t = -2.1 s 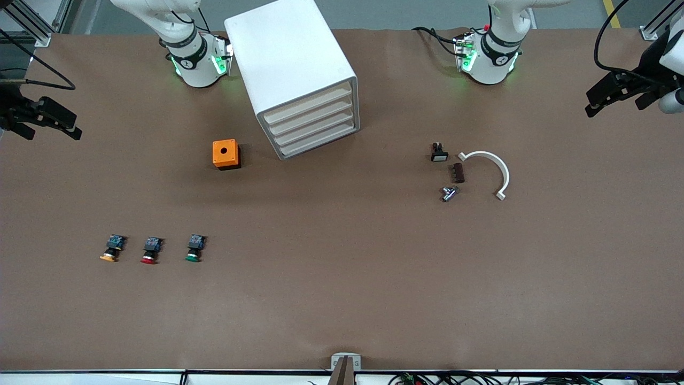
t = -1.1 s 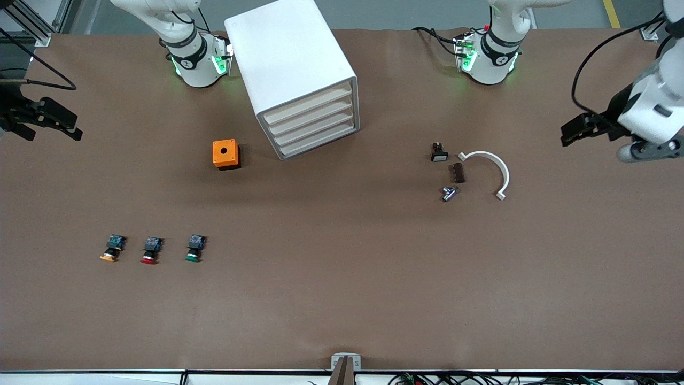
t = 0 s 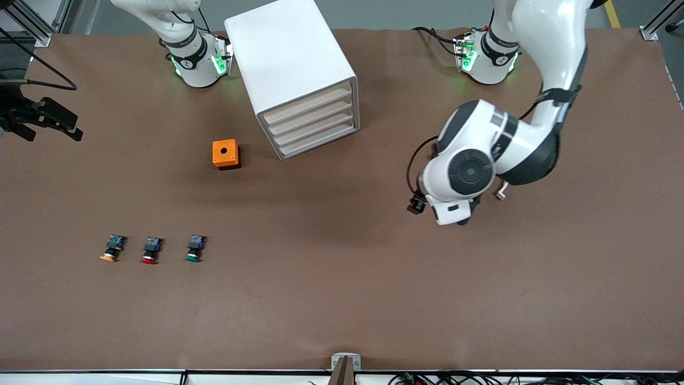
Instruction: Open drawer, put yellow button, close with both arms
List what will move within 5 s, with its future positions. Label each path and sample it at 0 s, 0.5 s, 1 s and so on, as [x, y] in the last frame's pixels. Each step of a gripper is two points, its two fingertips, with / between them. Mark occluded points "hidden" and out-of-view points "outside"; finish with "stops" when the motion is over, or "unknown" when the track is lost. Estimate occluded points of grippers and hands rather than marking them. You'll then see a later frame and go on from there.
white drawer: [293, 62] [293, 62] [293, 62] [293, 62] [293, 62] [300, 76] [321, 119] [318, 126] stops
robot's left gripper: [415, 200]/[430, 171] [376, 184]/[377, 152] [347, 159]/[340, 130] [327, 125]/[322, 107] [317, 111]/[313, 97] [316, 108]/[315, 104] [344, 153]/[343, 149] [354, 174]/[352, 154] [396, 205]/[395, 177] [443, 221]/[448, 191] [485, 224]/[500, 192]
robot's right gripper: [35, 137]/[79, 137] [36, 137]/[79, 137] [36, 137]/[79, 137] [35, 137]/[79, 136] [32, 136]/[76, 136] [50, 183]/[89, 185] [64, 230]/[98, 234] [83, 241]/[111, 247] [95, 241]/[121, 248] [101, 240]/[126, 248] [110, 243]/[121, 246]

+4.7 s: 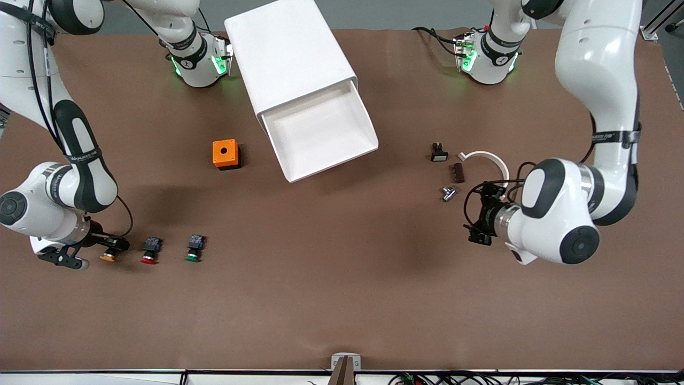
yellow push button: [113, 248] [112, 246] [112, 225] [168, 181] [230, 159] [291, 138] [321, 133] [325, 139] [326, 138] [321, 132] [312, 114]
white drawer: [317, 126] [317, 126] [317, 126] [317, 126] [317, 126] [317, 126] [317, 126] [317, 126] [317, 126] [315, 120] [304, 93]
robot's left gripper: [468, 225]/[476, 193] [499, 221]/[519, 191] [514, 212]/[546, 191] [480, 206]/[517, 194] [429, 201]/[466, 195] [402, 198]/[437, 193] [398, 199]/[433, 193] [397, 199]/[431, 194] [366, 194]/[398, 189] [331, 170]/[362, 162] [314, 140]/[343, 131]
robot's right gripper: [104, 241]/[125, 247] [110, 244]/[121, 247] [108, 217]/[120, 222] [176, 164]/[188, 174] [276, 121]/[286, 132] [312, 114]/[320, 125] [326, 122]/[333, 133] [321, 118]/[338, 140] [256, 132]/[288, 150] [125, 174]/[166, 180] [44, 183]/[86, 183]

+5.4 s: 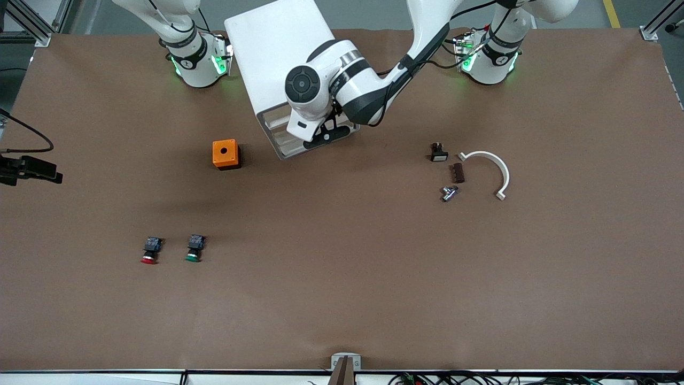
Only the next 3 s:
robot's left gripper: [308, 124]/[336, 114] [313, 123]/[341, 111] [370, 181]/[398, 164] [472, 215]/[507, 199] [572, 182]/[616, 171] [590, 122]/[638, 117] [577, 100]/[623, 96]
robot's right gripper: [18, 182]/[60, 179] [27, 182]/[69, 183] [39, 180]/[82, 181] [30, 160]/[74, 160] [17, 141]/[63, 142] [22, 138]/[67, 139] [29, 130]/[73, 131]

